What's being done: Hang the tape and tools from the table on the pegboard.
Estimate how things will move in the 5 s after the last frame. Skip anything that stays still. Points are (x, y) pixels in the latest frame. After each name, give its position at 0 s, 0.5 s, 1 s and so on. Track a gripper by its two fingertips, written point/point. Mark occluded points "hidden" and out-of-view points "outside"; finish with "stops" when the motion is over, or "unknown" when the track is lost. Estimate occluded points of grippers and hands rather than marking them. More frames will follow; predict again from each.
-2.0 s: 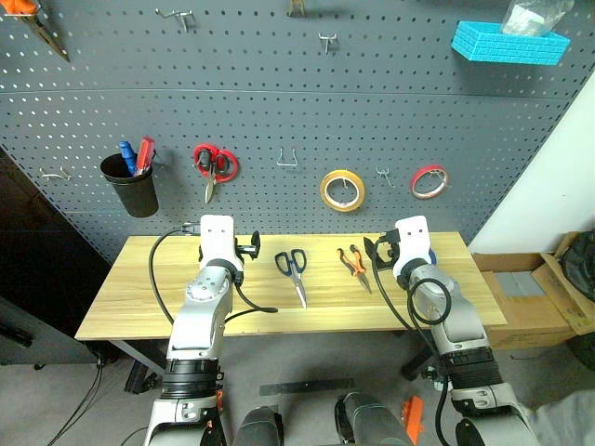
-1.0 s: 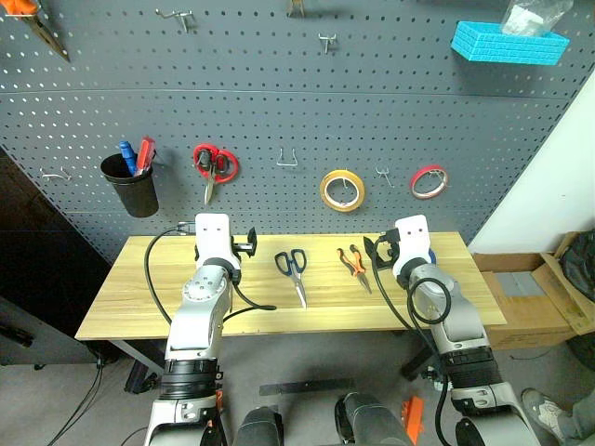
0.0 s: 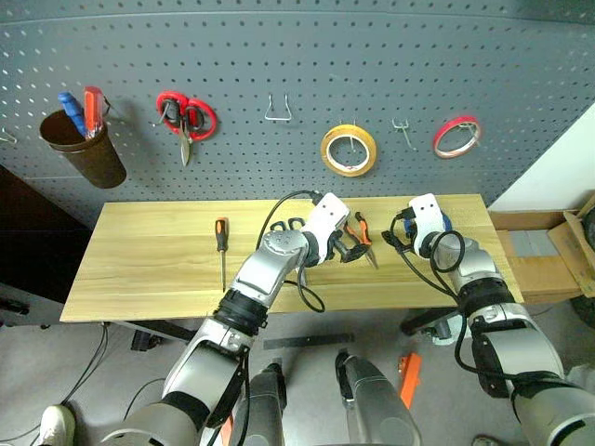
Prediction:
blue tape roll: (429, 228) (430, 215) (430, 212) (429, 212) (428, 214) (426, 218) (423, 222) (416, 227) (416, 227) (415, 227) (417, 233)
orange-handled pliers: (361, 238) (364, 229) stops
left gripper: (333, 228)/(369, 247) (334, 230)/(368, 250) (331, 230)/(364, 251) (328, 227)/(362, 247) (324, 226)/(359, 244) (324, 223)/(358, 242) (321, 220)/(355, 238) (320, 218)/(354, 236) (320, 216)/(354, 234) (320, 216)/(355, 234) (325, 210)/(363, 230)
right gripper: (382, 233)/(428, 226) (401, 220)/(442, 215) (406, 223)/(446, 223) (402, 228)/(440, 221) (398, 232)/(434, 219) (396, 239)/(428, 220) (398, 240)/(420, 225) (388, 246)/(412, 228) (394, 244)/(410, 230) (402, 241)/(409, 232) (407, 243)/(414, 236)

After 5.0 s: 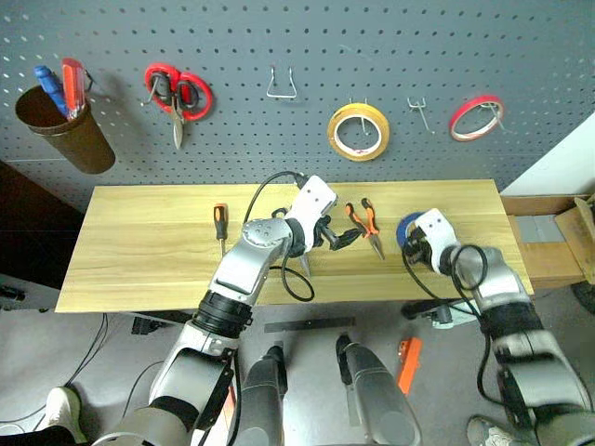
blue tape roll: (417, 233) (418, 210) (410, 168) (399, 150) (387, 143) (379, 141) (376, 141) (379, 138) (394, 138) (401, 138) (403, 138)
orange-handled pliers: (366, 227) (354, 226) (350, 229) (349, 230) (349, 230) (349, 230) (349, 230) (350, 228) (356, 228) stops
blue-handled scissors: (296, 235) (284, 238) (283, 241) (283, 242) (283, 242) (283, 242) (283, 242) (283, 240) (288, 238) stops
orange and black screwdriver: (221, 239) (213, 246) (212, 249) (211, 250) hidden (212, 251) (211, 251) (210, 248) (215, 245) stops
left gripper: (325, 210)/(363, 230) (325, 177)/(358, 203) (319, 161)/(353, 185) (317, 160)/(352, 182) (320, 161)/(355, 183) (300, 217)/(334, 238) (284, 243)/(318, 263) (276, 241)/(312, 258) stops
right gripper: (407, 243)/(414, 236) (394, 236)/(402, 225) (384, 194)/(392, 182) (375, 183)/(391, 167) (367, 195)/(398, 170) (366, 238)/(400, 220) (355, 244)/(385, 230) (344, 240)/(372, 227) (342, 242)/(369, 228) (348, 241)/(367, 231) (353, 239)/(366, 231)

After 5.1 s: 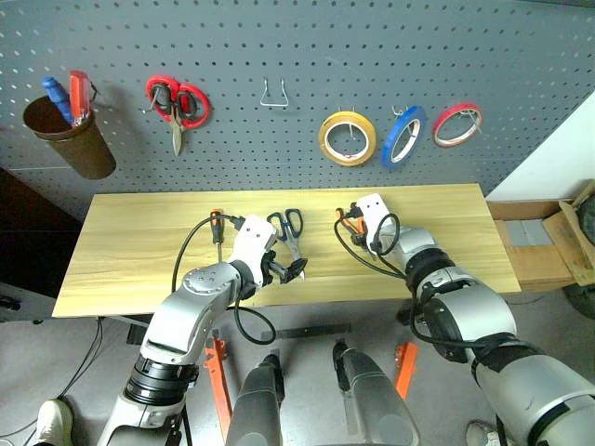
blue tape roll: (403, 138) (403, 138) (397, 137) (396, 137) (397, 138) (403, 138) (410, 139) (415, 140) (418, 142) stops
orange-handled pliers: (359, 229) (376, 240) (375, 242) (373, 242) (373, 242) (351, 217) (330, 193) (288, 33) (297, 21) (306, 19) (304, 45)
orange and black screwdriver: (218, 242) (222, 242) (219, 243) (217, 243) (217, 243) (220, 243) (223, 242) (223, 241) (228, 239) stops
left gripper: (271, 242)/(308, 259) (272, 239)/(310, 256) (272, 236)/(310, 253) (272, 235)/(309, 251) (271, 236)/(309, 253) (243, 201)/(291, 215) (214, 165)/(272, 177) (181, 118)/(243, 116) (193, 120)/(254, 121) (202, 122)/(263, 126) (204, 128)/(264, 133)
right gripper: (353, 239)/(366, 231) (375, 251)/(388, 242) (372, 255)/(387, 244) (366, 254)/(384, 242) (365, 251)/(380, 242) (342, 226)/(357, 219) (319, 202)/(335, 196) (271, 30)/(287, 32) (280, 21)/(297, 26) (291, 29)/(308, 31) (291, 61)/(307, 61)

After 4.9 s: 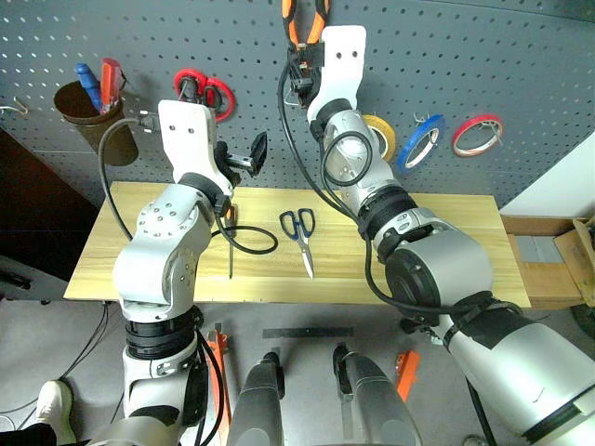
blue tape roll: (421, 144) (421, 144) (424, 146) (413, 143) (390, 138) (386, 136) (383, 135) (386, 134) (385, 134) (387, 134) (392, 139)
orange-handled pliers: (305, 37) (299, 77) (305, 78) (295, 78) (267, 79) (259, 79) (255, 78) (255, 77) (252, 76) (253, 75) (268, 79)
blue-handled scissors: (301, 237) (301, 237) (303, 237) (298, 237) (285, 238) (281, 239) (280, 239) (280, 239) (277, 239) (258, 237) (210, 235)
orange and black screwdriver: (231, 239) (230, 239) (232, 238) (228, 239) (213, 244) (208, 246) (206, 246) (206, 246) (205, 246) (205, 246) (212, 244)
left gripper: (205, 127)/(265, 132) (203, 133)/(262, 138) (206, 134)/(265, 137) (245, 236)/(296, 235) (282, 247)/(325, 252) (270, 249)/(312, 252) (261, 255)/(303, 256) (263, 253)/(300, 253) (274, 251)/(285, 251) (255, 254)/(261, 254) (200, 260)/(207, 262)
right gripper: (292, 53)/(308, 53) (287, 94)/(302, 91) (293, 111)/(319, 105) (317, 219)/(349, 180) (342, 277)/(352, 233) (340, 274)/(349, 231) (337, 269)/(347, 228) (337, 267)/(347, 226) (337, 264)/(348, 223) (335, 263)/(345, 221) (308, 219)/(334, 178)

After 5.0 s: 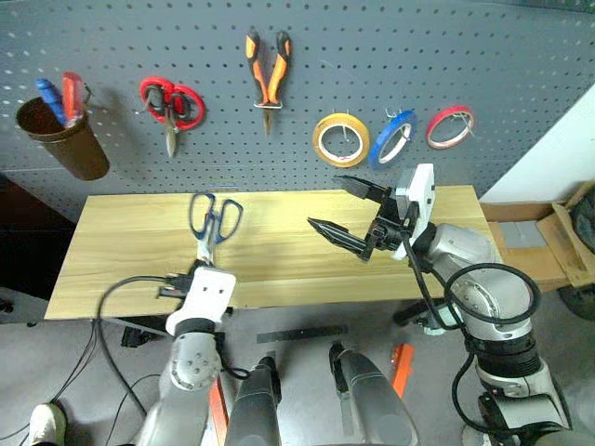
blue tape roll: (392, 139) (401, 149) (402, 150) (403, 150) (403, 150) (400, 150) (401, 146) (401, 137) (400, 129) stops
orange-handled pliers: (268, 79) (284, 87) (289, 89) (289, 89) (286, 91) (289, 91) (286, 87) (279, 75) (271, 66) stops
blue-handled scissors: (210, 235) (182, 170) (167, 149) (178, 144) (187, 150) (198, 126) (194, 124) (183, 117) (174, 111) stops
orange and black screwdriver: (212, 244) (221, 245) (224, 244) (224, 244) (224, 244) (224, 244) (223, 243) (219, 240) (216, 238) (205, 227) (194, 216)
left gripper: (200, 260)/(207, 262) (169, 203)/(178, 205) (156, 183)/(166, 185) (166, 177)/(176, 179) (171, 179)/(183, 181) (152, 198)/(207, 209) (180, 238)/(229, 242) (187, 231)/(231, 233) (191, 225)/(231, 225) (188, 214)/(216, 214) (186, 203)/(201, 203)
right gripper: (308, 219)/(334, 178) (298, 195)/(328, 156) (303, 192)/(334, 154) (306, 190)/(337, 153) (308, 190)/(338, 154) (307, 201)/(335, 165) (302, 224)/(327, 186) (293, 236)/(317, 199) (287, 245)/(311, 210) (280, 230)/(307, 195) (273, 214)/(304, 180)

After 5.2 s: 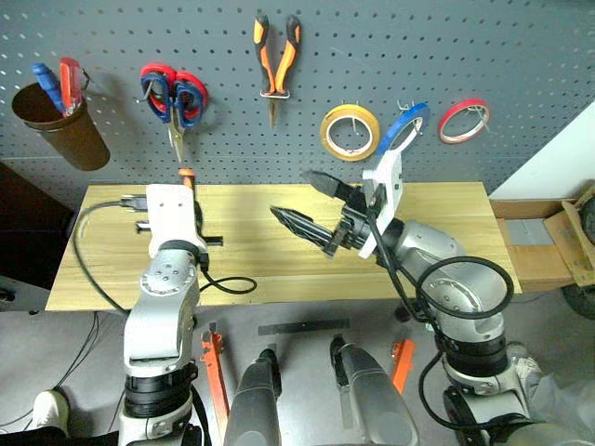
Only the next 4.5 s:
blue tape roll: (403, 132) (416, 147) (415, 151) (413, 151) (415, 155) stops
orange-handled pliers: (275, 68) (299, 81) (305, 85) (302, 87) (307, 91) (310, 94) stops
blue-handled scissors: (175, 111) (199, 116) (206, 119) (204, 119) (211, 122) (216, 124) stops
orange and black screwdriver: (190, 212) hidden hidden (57, 72) hidden hidden hidden hidden hidden hidden
left gripper: (185, 199)/(195, 199) (72, 68)/(84, 66) (58, 23)/(71, 21) (54, 47)/(68, 45) (27, 84)/(77, 78) (19, 77)/(94, 67) (23, 61)/(99, 51) (18, 60)/(95, 51) (19, 54)/(98, 46) (21, 43)/(102, 36)
right gripper: (271, 208)/(303, 174) (226, 166)/(267, 133) (203, 151)/(248, 119) (209, 152)/(254, 123) (215, 161)/(259, 132) (220, 164)/(264, 136) (226, 165)/(270, 139) (230, 165)/(274, 140) (234, 164)/(278, 139) (239, 161)/(283, 138)

